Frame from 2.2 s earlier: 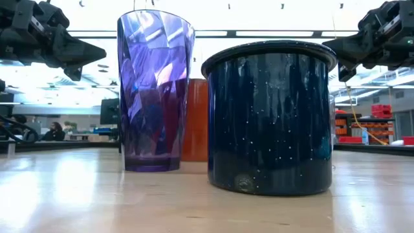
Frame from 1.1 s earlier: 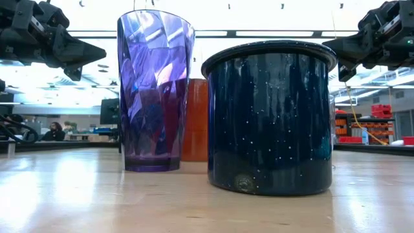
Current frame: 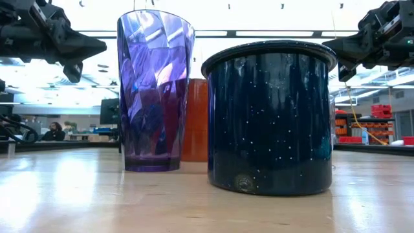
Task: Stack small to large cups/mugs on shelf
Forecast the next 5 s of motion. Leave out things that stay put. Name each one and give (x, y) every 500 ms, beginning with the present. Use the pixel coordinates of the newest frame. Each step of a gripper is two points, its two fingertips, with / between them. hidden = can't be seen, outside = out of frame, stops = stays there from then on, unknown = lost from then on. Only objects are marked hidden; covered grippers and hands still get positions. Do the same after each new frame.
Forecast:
robot's left gripper: (106, 46)/(105, 44) (100, 24)/(100, 23) outside (134, 21)/(134, 21) outside (99, 27)/(86, 7) (113, 41)/(108, 17) (139, 28)/(148, 6) (145, 44)/(159, 30) (142, 38)/(154, 29) (145, 44)/(155, 36)
robot's right gripper: (320, 48)/(319, 50) (320, 46)/(319, 48) (321, 34)/(320, 37) (315, 42)/(315, 43) stops

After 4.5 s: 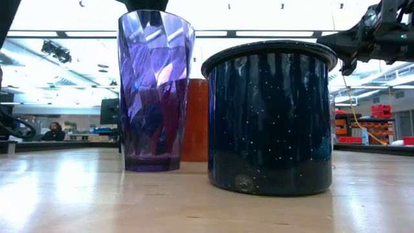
purple faceted tumbler: (155, 90) (155, 90) (155, 90) (155, 90) (155, 90) (155, 90) (155, 90) (155, 90) (154, 90) (151, 89) (148, 80)
robot's left gripper: (142, 38)/(154, 29) (145, 44)/(155, 36) (150, 51)/(157, 46) (157, 52)/(161, 48) (149, 12)/outside (160, 34)/(166, 19) (149, 38)/(156, 22) (146, 50)/(156, 36) (140, 63)/(148, 54) (139, 73)/(145, 68) (142, 70)/(143, 70)

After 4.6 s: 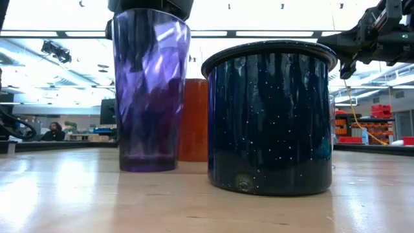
purple faceted tumbler: (150, 89) (148, 78) (147, 61) (153, 33) (164, 34) (162, 25) (175, 8) (172, 25) (165, 39) (158, 50) (158, 52)
robot's left gripper: (140, 73)/(145, 69) (142, 71)/(142, 70) (147, 46)/(147, 46) (145, 11)/(146, 10) (156, 16)/(156, 15) (152, 14)/(153, 13) outside (159, 18)/(159, 18) (153, 35)/(153, 35) (150, 41)/(150, 41) (149, 43)/(149, 43)
robot's right gripper: (316, 44)/(315, 45) (316, 44)/(315, 46) (316, 44)/(315, 46) (316, 44)/(315, 46) (316, 44)/(315, 46) (315, 47)/(315, 48) (315, 47)/(314, 49) (315, 48)/(314, 50) (315, 49)/(314, 51) stops

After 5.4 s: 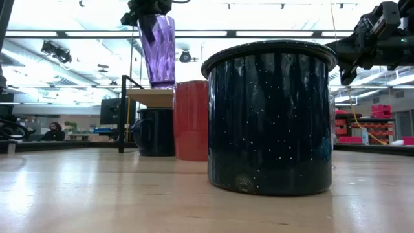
robot's left gripper: (150, 42)/(150, 42) (151, 44)/(151, 44) (150, 46)/(151, 44) (147, 47)/(151, 46) (146, 48)/(150, 47) (146, 48)/(149, 47) (145, 48)/(150, 46) (156, 20)/(162, 15) outside (132, 37)/(128, 34) (122, 86)/(120, 85)
robot's right gripper: (315, 52)/(314, 54) (315, 52)/(314, 54) (315, 52)/(314, 54) (315, 52)/(314, 54) (315, 52)/(314, 54) (315, 52)/(314, 54) (315, 52)/(314, 54) (315, 52)/(314, 54) (315, 52)/(314, 54) (315, 55)/(314, 57) (317, 64)/(316, 66)

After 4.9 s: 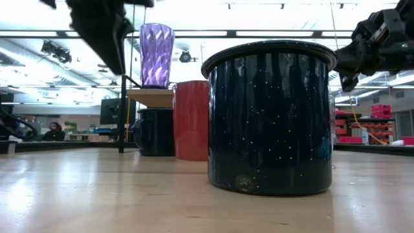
robot's left gripper: (125, 75)/(123, 75) (106, 110)/(105, 110) (113, 123)/(113, 124) (144, 87)/(143, 87) (165, 68)/(165, 68) (159, 59)/(159, 59) (139, 69)/(139, 69) (125, 49)/(124, 49) (120, 40)/(119, 39) (125, 12)/(125, 11) (130, 8)/(130, 8)
robot's right gripper: (316, 63)/(316, 65) (317, 63)/(317, 65) (317, 53)/(316, 56) (314, 44)/(314, 46) (311, 42)/(311, 44) (306, 37)/(306, 40) (285, 33)/(284, 36) (247, 19)/(247, 21) (220, 35)/(220, 37) (196, 39)/(196, 43) (190, 65)/(192, 69)

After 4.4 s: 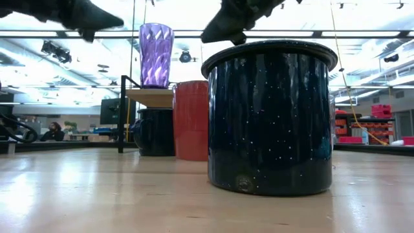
red mug with white handle: (202, 120) (202, 120) (202, 120) (202, 120) (202, 120) (202, 120) (202, 120) (204, 120) (206, 120) (206, 118) (205, 107)
robot's left gripper: (123, 22)/(123, 22) (130, 5)/(129, 5) (127, 4)/(127, 4) outside outside outside stops
robot's right gripper: (201, 39)/(201, 42) (189, 57)/(190, 62) (199, 72)/(202, 79) (198, 77)/(199, 82) (195, 85)/(196, 89) (198, 87)/(199, 91) (204, 99)/(205, 101) (205, 106)/(206, 107) (207, 105)/(207, 105) (207, 105)/(207, 105) (205, 90)/(205, 90)

